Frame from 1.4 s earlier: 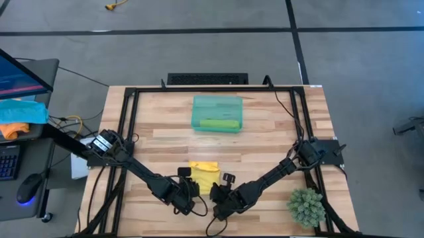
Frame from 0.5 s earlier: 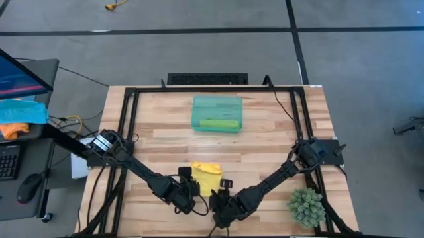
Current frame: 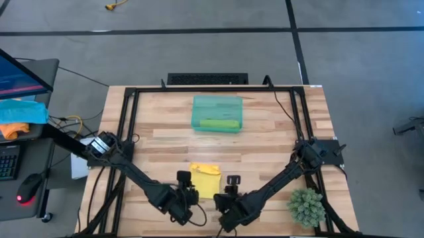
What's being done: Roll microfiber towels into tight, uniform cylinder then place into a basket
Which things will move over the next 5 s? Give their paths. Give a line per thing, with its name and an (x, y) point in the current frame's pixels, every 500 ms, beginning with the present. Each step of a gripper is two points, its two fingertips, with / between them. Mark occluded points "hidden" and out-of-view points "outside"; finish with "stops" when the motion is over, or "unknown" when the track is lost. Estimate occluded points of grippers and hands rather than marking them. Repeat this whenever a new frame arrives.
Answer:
robot's left gripper: (194, 186)/(194, 195) (180, 186)/(180, 194) (172, 178)/(173, 186) (176, 181)/(176, 191) (182, 191)/(181, 201) (186, 196)/(184, 205) (189, 191)/(188, 200) (189, 191)/(188, 200) (190, 190)/(188, 199) (191, 193)/(189, 202) (195, 192)/(193, 201)
robot's right gripper: (223, 195)/(224, 189) (235, 178)/(236, 173) (246, 170)/(248, 165) (241, 177)/(243, 172) (220, 197)/(221, 190) (215, 204)/(215, 197) (215, 207)/(214, 197) (213, 203)/(213, 193) (214, 201)/(214, 191) stops

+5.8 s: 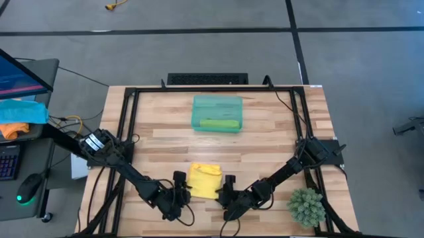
yellow microfiber towel: (205, 180) (204, 181) (205, 182) (204, 186) (202, 192) (201, 194) (200, 187) (203, 182) (207, 182) (202, 194) (194, 189)
robot's left gripper: (192, 188)/(191, 196) (191, 187)/(191, 195) (191, 191)/(191, 192) (189, 193)/(189, 194) (184, 199)/(184, 199) (183, 203)/(183, 203) (182, 194)/(182, 194) (185, 181)/(185, 182) (186, 182)/(187, 182) (178, 207)/(179, 207) (177, 207)/(177, 207)
robot's right gripper: (216, 200)/(216, 191) (215, 200)/(216, 191) (216, 200)/(216, 194) (215, 203)/(215, 201) (212, 210)/(212, 208) (212, 214)/(212, 213) (210, 207)/(210, 206) (210, 202)/(211, 202) (213, 205)/(213, 204) (213, 209)/(213, 208) (209, 199)/(209, 199)

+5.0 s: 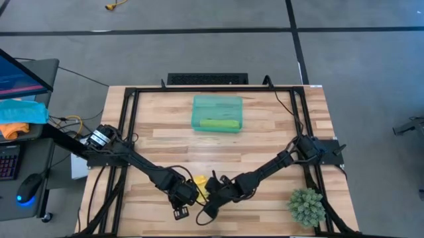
robot's left gripper: (177, 207)/(177, 207) (177, 204)/(178, 207) (171, 194)/(172, 201) (180, 207)/(178, 215) (183, 194)/(182, 201) stops
robot's right gripper: (209, 199)/(209, 199) (208, 195)/(208, 195) (207, 195)/(208, 194) (207, 195)/(208, 194) (207, 195)/(208, 194) (206, 196)/(207, 195) (204, 195)/(206, 193) (204, 197)/(206, 192) (203, 203)/(204, 193) (202, 209)/(201, 200) (203, 207)/(202, 199)

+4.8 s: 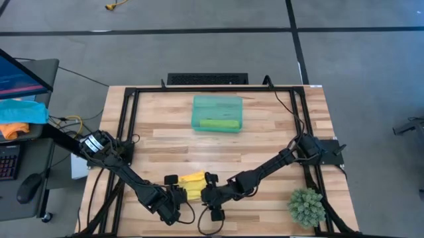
yellow microfiber towel: (191, 186) (192, 186) (192, 186) (191, 184) (191, 183) (191, 183) (190, 184) (190, 184) (189, 185) (188, 193) (188, 194)
robot's left gripper: (181, 194)/(182, 201) (181, 194)/(182, 201) (181, 194)/(182, 201) (181, 194)/(181, 201) (182, 194)/(182, 201) (181, 194)/(181, 201) (184, 202)/(183, 209) (183, 192)/(183, 198) (180, 190)/(180, 193) (179, 199)/(179, 199) (177, 209)/(177, 210)
robot's right gripper: (202, 206)/(202, 197) (203, 205)/(202, 198) (204, 203)/(203, 197) (202, 197)/(202, 192) (201, 188)/(202, 182) (200, 188)/(202, 183) (200, 188)/(202, 183) (200, 189)/(202, 183) (200, 199)/(201, 194) (201, 213)/(199, 206) (201, 214)/(198, 208)

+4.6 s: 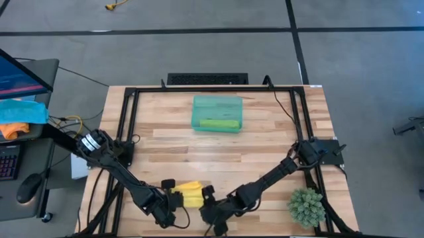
robot's left gripper: (177, 203)/(177, 204) (179, 207)/(179, 208) (181, 204)/(181, 205) (182, 203)/(182, 204) (183, 203)/(183, 204) (183, 202)/(183, 203) (181, 202)/(182, 206) (177, 203)/(177, 210) (177, 207)/(176, 215) (179, 210)/(178, 217) (183, 203)/(183, 210)
robot's right gripper: (201, 214)/(199, 208) (202, 215)/(198, 208) (205, 209)/(200, 201) (207, 207)/(203, 199) (206, 206)/(203, 197) (204, 200)/(204, 199) (204, 201)/(204, 200) (203, 202)/(204, 202) (202, 204)/(202, 203) stops

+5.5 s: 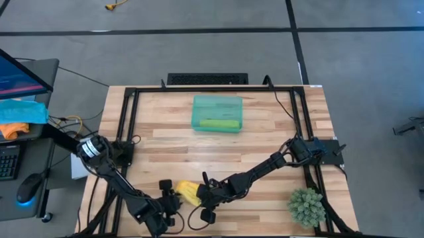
robot's right gripper: (201, 207)/(202, 206) (201, 207)/(202, 206) (201, 207)/(202, 206) (201, 207)/(202, 206) (201, 207)/(202, 206) (201, 207)/(202, 206) (201, 207)/(202, 206) (200, 206)/(201, 204) (199, 205)/(201, 199) (202, 204)/(201, 197) (205, 217)/(203, 211)

